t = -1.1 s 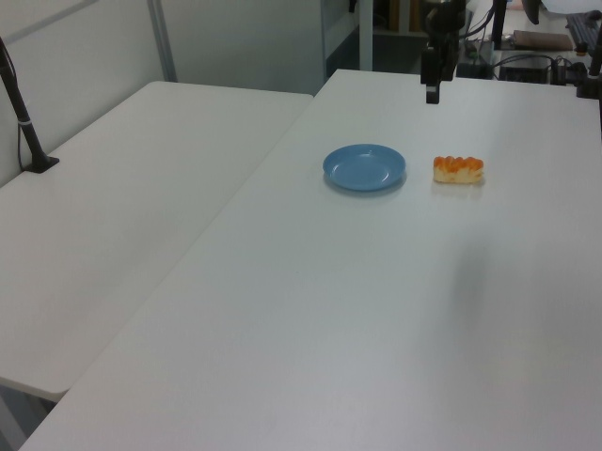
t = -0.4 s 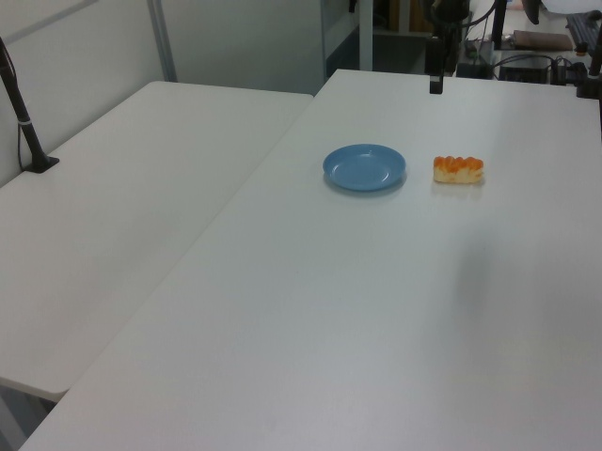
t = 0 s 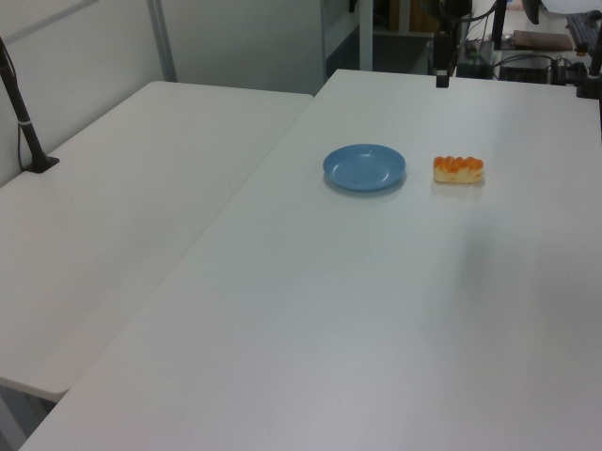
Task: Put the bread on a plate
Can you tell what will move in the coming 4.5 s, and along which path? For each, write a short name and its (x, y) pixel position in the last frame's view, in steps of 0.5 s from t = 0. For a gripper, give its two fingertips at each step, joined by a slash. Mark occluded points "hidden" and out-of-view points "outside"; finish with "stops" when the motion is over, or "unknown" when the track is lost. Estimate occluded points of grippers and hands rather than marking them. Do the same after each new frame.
bread roll with orange crust: (458, 170) (458, 170) (458, 170) (455, 167) (431, 147) (393, 139) (371, 151) (367, 155) (362, 163) (362, 163)
gripper: (451, 67)/(443, 87) (462, 121)/(460, 142) (471, 146)/(471, 167) (459, 167)/(459, 183) (436, 139)/(434, 147) (390, 158)/(384, 168) (376, 152)/(369, 162) (373, 158)/(365, 169) (380, 122)/(366, 140) (428, 63)/(414, 81)

